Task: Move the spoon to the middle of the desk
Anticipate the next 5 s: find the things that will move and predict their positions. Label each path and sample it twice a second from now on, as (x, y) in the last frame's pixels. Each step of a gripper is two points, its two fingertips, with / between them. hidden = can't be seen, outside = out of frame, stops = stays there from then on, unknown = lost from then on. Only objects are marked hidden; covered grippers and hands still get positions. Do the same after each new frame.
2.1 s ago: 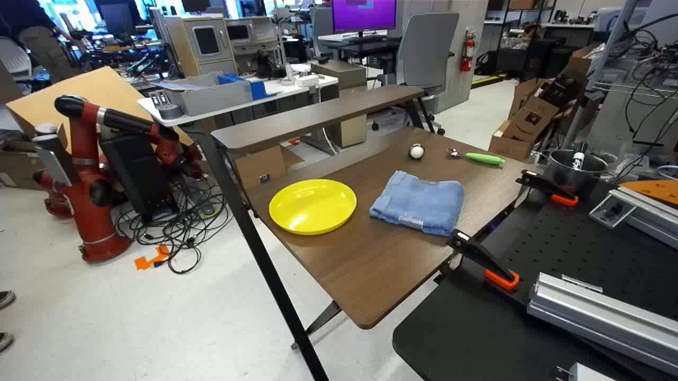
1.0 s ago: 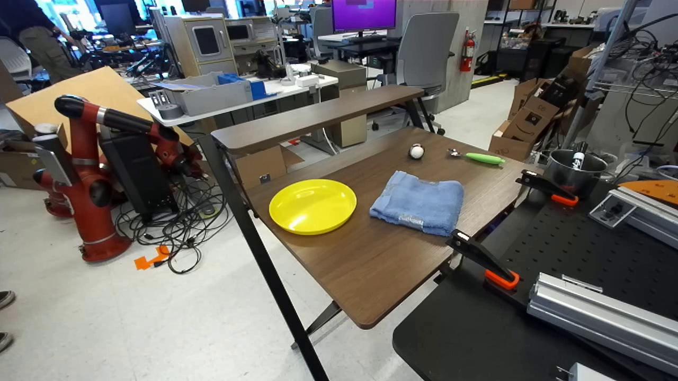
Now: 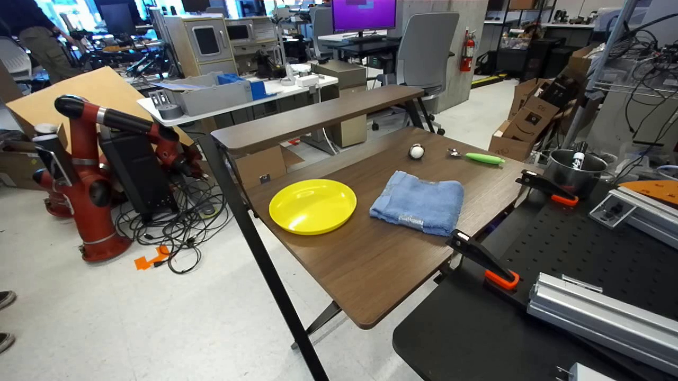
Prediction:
gripper: outside outside (526, 31)/(502, 33) (513, 73)/(491, 80) (509, 104)/(489, 113) (503, 127)/(486, 138) (493, 143)/(478, 156) (484, 147)/(472, 162) (479, 153)/(470, 163) (475, 155)/(473, 157) (471, 155)/(471, 155)

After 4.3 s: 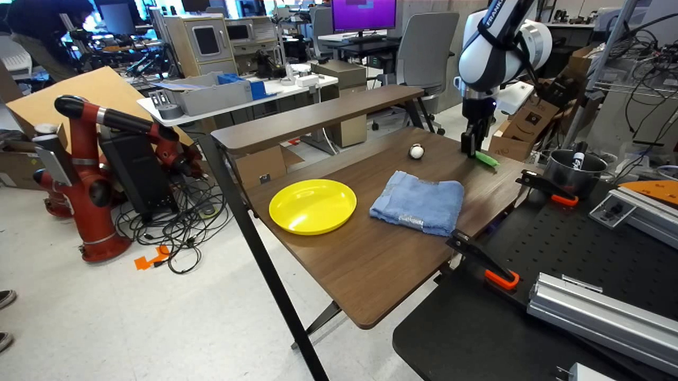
green-handled spoon: (481, 157) (481, 153) (480, 149) (480, 148) (479, 150) (478, 152) (478, 152) (477, 153) (471, 146) (461, 134) (452, 122)
gripper: (476, 154)/(472, 159) (474, 155)/(472, 157) (468, 150)/(468, 150) (467, 145)/(466, 146) (470, 144)/(462, 153) (486, 139)/(474, 151) (492, 145)/(481, 157) (485, 152)/(480, 159) (482, 152)/(479, 155) (477, 141)/(474, 145) (457, 124)/(455, 127)

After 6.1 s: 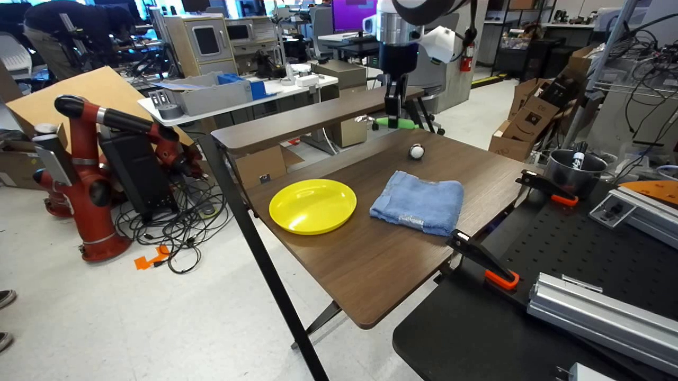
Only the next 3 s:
green-handled spoon: (389, 122) (388, 140) (381, 158) stops
gripper: (395, 122)/(394, 127) (393, 139)/(392, 144) (387, 156)/(386, 161) (387, 160)/(386, 166) (390, 150)/(386, 166) (391, 137)/(386, 155) (398, 128)/(393, 147)

